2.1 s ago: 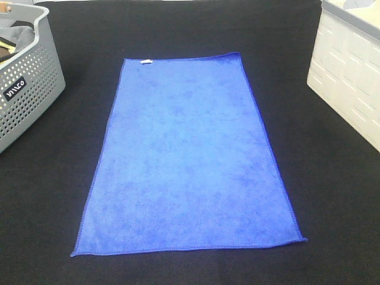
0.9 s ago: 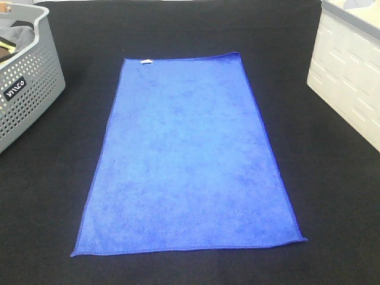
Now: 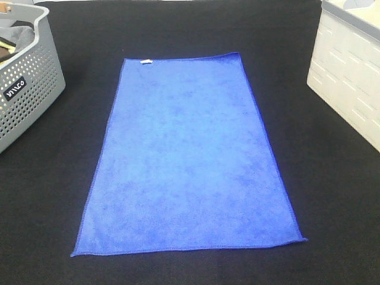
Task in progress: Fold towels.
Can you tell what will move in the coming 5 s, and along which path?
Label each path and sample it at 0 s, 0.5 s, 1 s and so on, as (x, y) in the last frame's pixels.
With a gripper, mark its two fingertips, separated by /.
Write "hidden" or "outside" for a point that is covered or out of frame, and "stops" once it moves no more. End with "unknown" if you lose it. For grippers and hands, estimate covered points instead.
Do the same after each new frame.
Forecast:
left gripper: outside outside outside outside outside (9, 178)/(5, 186) (59, 192)/(25, 208) (79, 199)/(48, 214) (100, 207)/(71, 221) (107, 213)/(88, 223) (104, 218)/(101, 222)
right gripper: outside outside outside outside outside (363, 178)/(375, 187) (301, 199)/(353, 214) (282, 202)/(326, 215) (263, 204)/(300, 217) (263, 207)/(286, 216) (276, 210)/(280, 214)

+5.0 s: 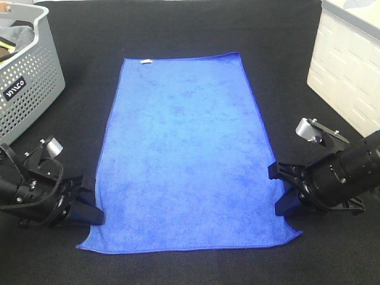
blue towel: (187, 163) (184, 175) (181, 187) (180, 169) (179, 146) (177, 129) (176, 117) (179, 110) stops
left gripper: (104, 218)/(101, 222) (87, 230)/(83, 235) (69, 242)/(66, 248) (73, 204)/(70, 210) (80, 159)/(77, 164) (93, 106)/(91, 110) (104, 74)/(101, 77) (115, 68)/(111, 71) (125, 67)/(110, 71) (133, 91)/(103, 96) (115, 102)/(90, 109)
right gripper: (276, 210)/(280, 214) (284, 228)/(287, 233) (292, 246)/(295, 252) (281, 204)/(285, 209) (268, 154)/(272, 158) (251, 100)/(254, 104) (243, 76)/(246, 79) (236, 71)/(242, 75) (230, 71)/(250, 76) (230, 80)/(262, 84) (236, 100)/(267, 108)

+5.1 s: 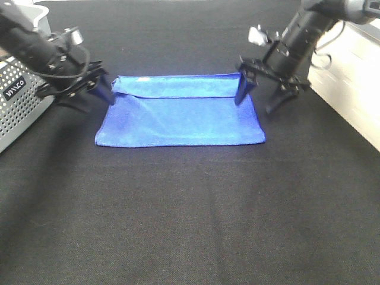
blue towel: (180, 112) (180, 112) (182, 112) (183, 116) (177, 142) (175, 142) (174, 134) (173, 128) (172, 122) stops
left gripper: (113, 103)/(88, 111) (113, 120)/(85, 132) (122, 128)/(104, 133) (122, 140)/(114, 142) (101, 175)/(97, 177) (95, 164)/(91, 167) (101, 141)/(89, 145) (110, 121)/(86, 126) (119, 101)/(83, 108) (118, 106)/(88, 112) (115, 116)/(95, 119)
right gripper: (237, 103)/(268, 112) (243, 117)/(274, 127) (245, 126)/(267, 130) (250, 133)/(258, 134) (263, 161)/(266, 162) (264, 151)/(268, 153) (256, 135)/(267, 140) (245, 124)/(268, 133) (234, 113)/(269, 126) (234, 109)/(270, 124) (235, 107)/(272, 122)

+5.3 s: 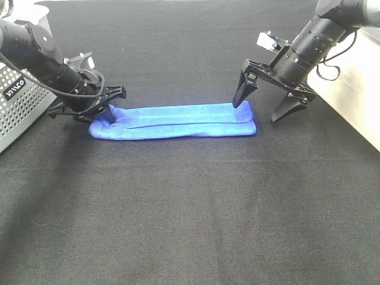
blue towel: (173, 122) (157, 117) (146, 113) (166, 117) (180, 121) (180, 121) (183, 121) stops
left gripper: (113, 121)/(99, 122) (104, 94)/(95, 96) (104, 73)/(102, 74) (158, 82)/(175, 74) (178, 81)/(208, 66) (102, 48)/(133, 37) (94, 51)/(124, 41) (94, 56)/(124, 44) (87, 66)/(118, 58) outside outside
right gripper: (235, 106)/(273, 121) (235, 107)/(273, 121) (235, 108)/(274, 123) (235, 109)/(274, 124) (217, 102)/(255, 122) (145, 74)/(182, 106) (166, 87)/(197, 114) (184, 95)/(215, 119) (204, 102)/(241, 119) outside outside

